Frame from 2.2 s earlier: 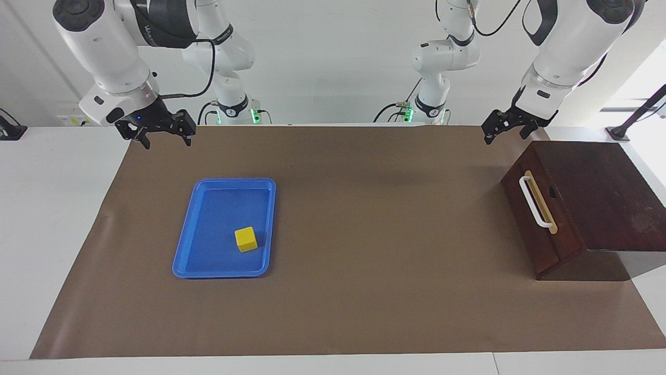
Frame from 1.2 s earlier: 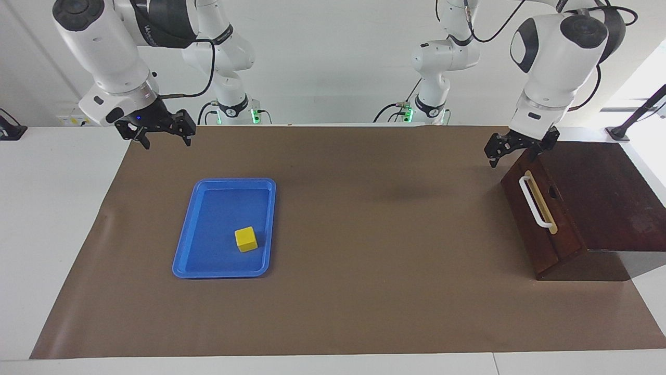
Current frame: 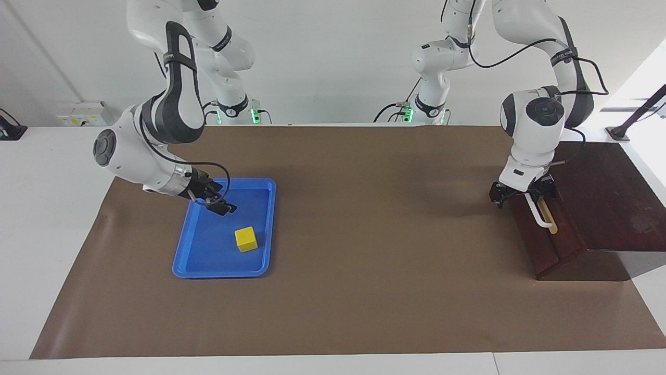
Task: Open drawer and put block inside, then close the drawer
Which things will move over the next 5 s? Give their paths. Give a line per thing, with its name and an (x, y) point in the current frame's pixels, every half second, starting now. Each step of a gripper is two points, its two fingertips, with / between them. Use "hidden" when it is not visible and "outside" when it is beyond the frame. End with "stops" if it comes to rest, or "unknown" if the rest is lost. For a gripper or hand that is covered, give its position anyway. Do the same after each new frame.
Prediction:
yellow block: (246, 239) (246, 239) (246, 239) (246, 239) (246, 239) (246, 239) (246, 239) (247, 240) (269, 228) (319, 207) (342, 202)
wooden drawer with white handle: (571, 206) (543, 206) (533, 206) (522, 206) stops
robot's left gripper: (501, 207)/(533, 202) (470, 212)/(501, 207) (446, 209)/(476, 203) (432, 188)/(455, 172) (419, 188)/(418, 162) (405, 182)/(402, 156) (410, 183)/(402, 158) (411, 183)/(402, 157) (411, 184)/(402, 159) (409, 193)/(394, 169) (362, 199)/(351, 175)
robot's right gripper: (221, 190)/(234, 209) (222, 209)/(230, 233) (229, 220)/(236, 245) (228, 224)/(235, 249) (238, 227)/(246, 253) (239, 229)/(247, 254) (239, 229)/(247, 252) (243, 233)/(248, 248) (256, 222)/(260, 238) (324, 194)/(329, 210) (340, 193)/(344, 209)

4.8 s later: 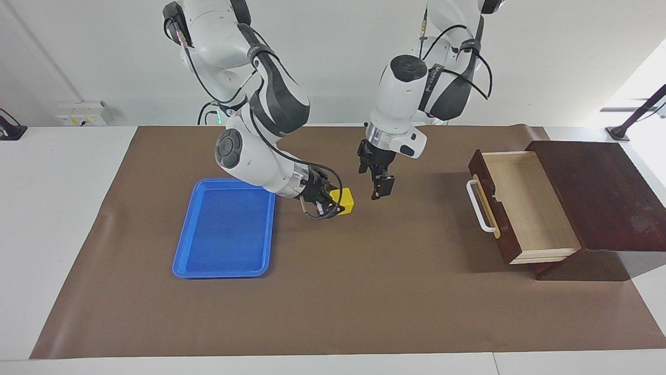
yellow block: (341, 201) (342, 203) (342, 202) (342, 201) (342, 201) (359, 208) (430, 188) (525, 178) (525, 192) (523, 200) (526, 200)
robot's left gripper: (377, 199)/(364, 175) (355, 212)/(342, 187) (352, 216)/(339, 191) (351, 214)/(342, 197) (351, 214)/(342, 197) (364, 213)/(356, 199) (440, 192)/(431, 175) (538, 181)/(528, 165) (535, 197)/(529, 182) (500, 198)/(491, 171) (481, 215)/(472, 189)
robot's right gripper: (336, 193)/(341, 209) (336, 197)/(340, 213) (341, 194)/(345, 210) (340, 193)/(345, 210) (340, 193)/(344, 209) (334, 187)/(341, 215) (334, 186)/(341, 215) (327, 188)/(332, 217) (272, 184)/(285, 208) (205, 173)/(233, 182) (161, 148)/(199, 146)

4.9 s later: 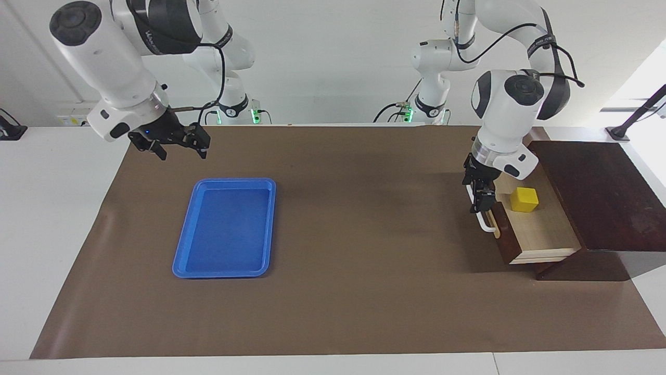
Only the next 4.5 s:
yellow block: (523, 200) (538, 199) hidden hidden hidden hidden hidden hidden hidden hidden
wooden drawer with white handle: (522, 206) (537, 205) (569, 206) stops
robot's left gripper: (474, 211)/(466, 185) (509, 216)/(502, 190) (552, 211)/(546, 186) (542, 207)/(539, 181) (509, 154)/(526, 135) (490, 142)/(520, 133) (488, 138)/(520, 132) (489, 138)/(520, 132) (488, 140)/(520, 135) (485, 144)/(516, 139)
robot's right gripper: (166, 156)/(203, 155) (150, 141)/(189, 136) (150, 139)/(187, 135) (143, 133)/(181, 130) stops

